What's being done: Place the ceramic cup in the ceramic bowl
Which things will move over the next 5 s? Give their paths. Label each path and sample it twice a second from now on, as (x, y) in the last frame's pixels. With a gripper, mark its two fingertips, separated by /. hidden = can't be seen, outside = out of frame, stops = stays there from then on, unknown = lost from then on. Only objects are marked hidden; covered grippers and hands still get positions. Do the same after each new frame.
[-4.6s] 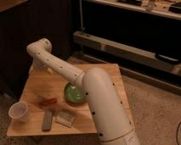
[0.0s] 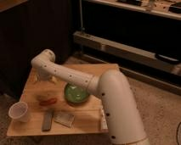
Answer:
robot's right gripper: (54, 84)/(35, 84) (54, 86)/(35, 86) (54, 87)/(35, 88) (54, 88)/(34, 89) (49, 90)/(28, 93) (45, 90)/(22, 94) (39, 89)/(13, 95) (31, 93)/(1, 99) (35, 98)/(7, 104) (35, 97)/(7, 102) (37, 97)/(10, 103)

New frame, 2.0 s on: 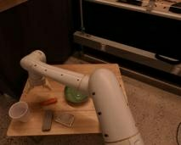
robot's right gripper: (49, 90)/(28, 93) (45, 90)/(22, 94) (39, 89)/(13, 95) (31, 93)/(1, 99) (35, 98)/(7, 104) (35, 97)/(7, 102) (37, 97)/(10, 103) (37, 97)/(10, 102) (38, 96)/(11, 101) (39, 96)/(12, 100) (40, 95)/(14, 99)

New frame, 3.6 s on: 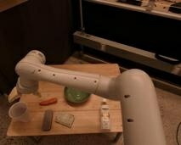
robot's right gripper: (37, 97)/(11, 102) (38, 96)/(12, 101) (39, 95)/(13, 100) (40, 95)/(14, 99) (42, 95)/(16, 99) (44, 95)/(18, 98) (47, 95)/(23, 97) (48, 97)/(24, 98) (50, 98)/(25, 99) (46, 102)/(22, 105) (43, 103)/(21, 107)

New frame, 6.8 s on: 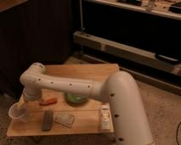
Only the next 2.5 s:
translucent white cup: (20, 112) (20, 112) (23, 110) (28, 108) (32, 106) (38, 105)
robot's right gripper: (42, 103)/(19, 110) (41, 105)/(18, 112) (39, 107)/(26, 111) (43, 106)/(29, 110) (42, 102)/(39, 103) (46, 100)/(44, 101)

